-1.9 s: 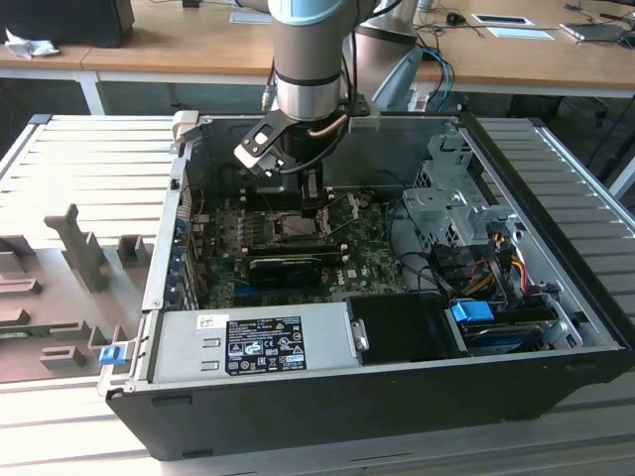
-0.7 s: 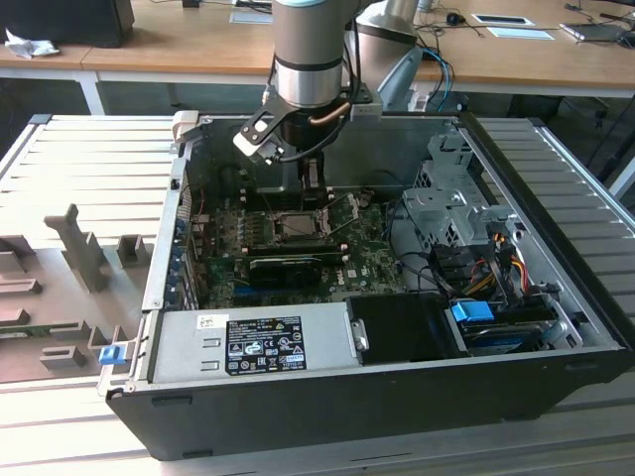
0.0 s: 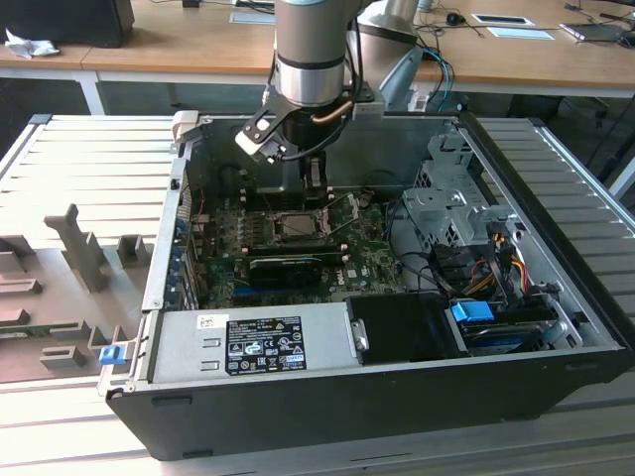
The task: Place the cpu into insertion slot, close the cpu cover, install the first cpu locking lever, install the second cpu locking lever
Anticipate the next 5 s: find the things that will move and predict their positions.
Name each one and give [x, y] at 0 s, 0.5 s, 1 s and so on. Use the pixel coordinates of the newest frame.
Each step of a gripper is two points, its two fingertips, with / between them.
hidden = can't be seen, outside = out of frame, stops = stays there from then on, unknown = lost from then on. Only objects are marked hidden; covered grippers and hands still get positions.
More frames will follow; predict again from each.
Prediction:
gripper: [314, 215]/[314, 214] [314, 210]/[314, 210] [316, 209]/[316, 208] [320, 208]/[320, 208] [325, 208]/[325, 208] [331, 205]/[331, 205] [337, 205]/[337, 204] [341, 204]/[341, 204] [345, 204]/[345, 204] [346, 204]/[346, 204] [350, 204]/[350, 204]

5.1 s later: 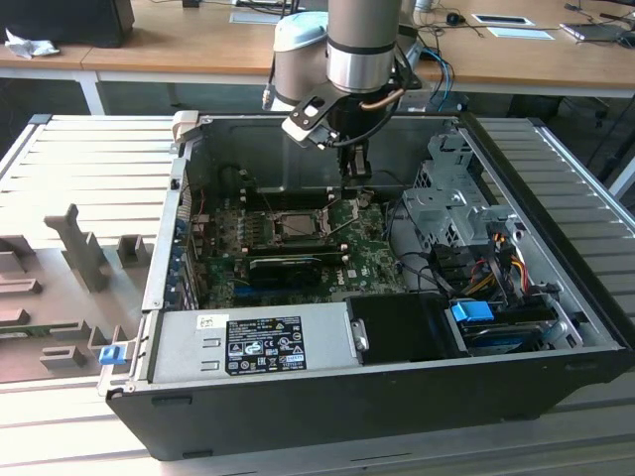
metal CPU socket cover: [340, 213] [340, 213] [340, 213] [340, 213] [338, 212] [335, 211] [333, 209] [331, 208] [328, 208] [326, 207] [319, 210]
gripper: [351, 204]/[351, 204] [358, 204]/[358, 204] [366, 207]/[366, 206] [372, 208]/[372, 208] [369, 211]/[369, 211] [361, 211]/[361, 211] [353, 212]/[353, 212] [350, 212]/[350, 212] [348, 212]/[348, 212] [341, 213]/[341, 212] [336, 213]/[336, 213]

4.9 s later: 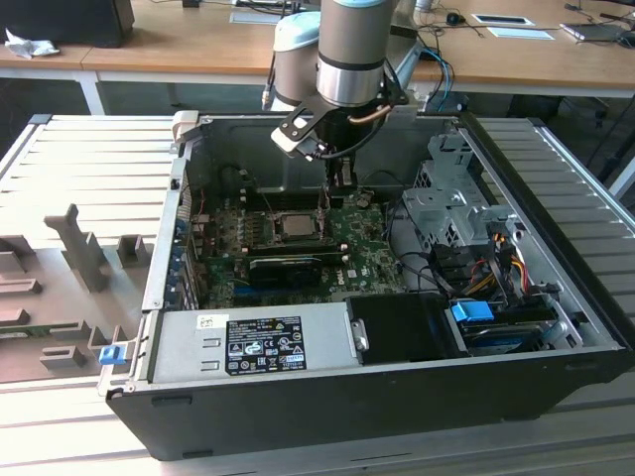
metal CPU socket cover: [322, 207] [306, 220] [300, 225] stops
gripper: [337, 213]/[337, 213] [331, 213]/[331, 213] [325, 217]/[325, 216] [317, 220]/[317, 219] [306, 222]/[306, 222] [303, 223]/[302, 223] [300, 223]/[300, 223] [299, 223]/[298, 223] [299, 219]/[299, 218] [299, 214]/[299, 213] [299, 207]/[299, 206]

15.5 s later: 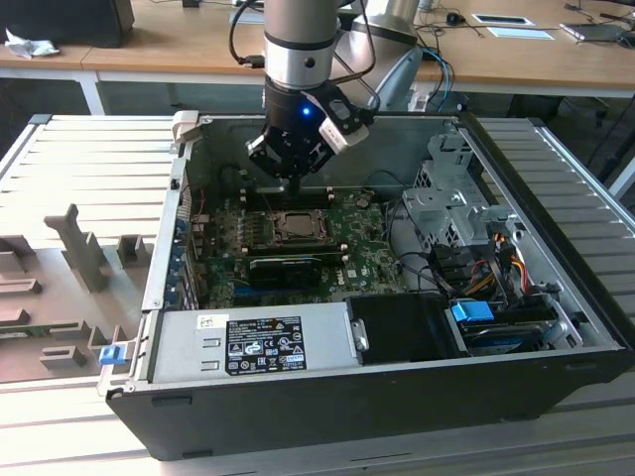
gripper: [293, 204]/[293, 204] [285, 204]/[284, 204] [282, 204]/[282, 204] [282, 205]/[282, 205] [275, 206]/[275, 206] [260, 207]/[259, 207] [252, 206]/[252, 206] [250, 200]/[250, 200] [250, 197]/[250, 197] stops

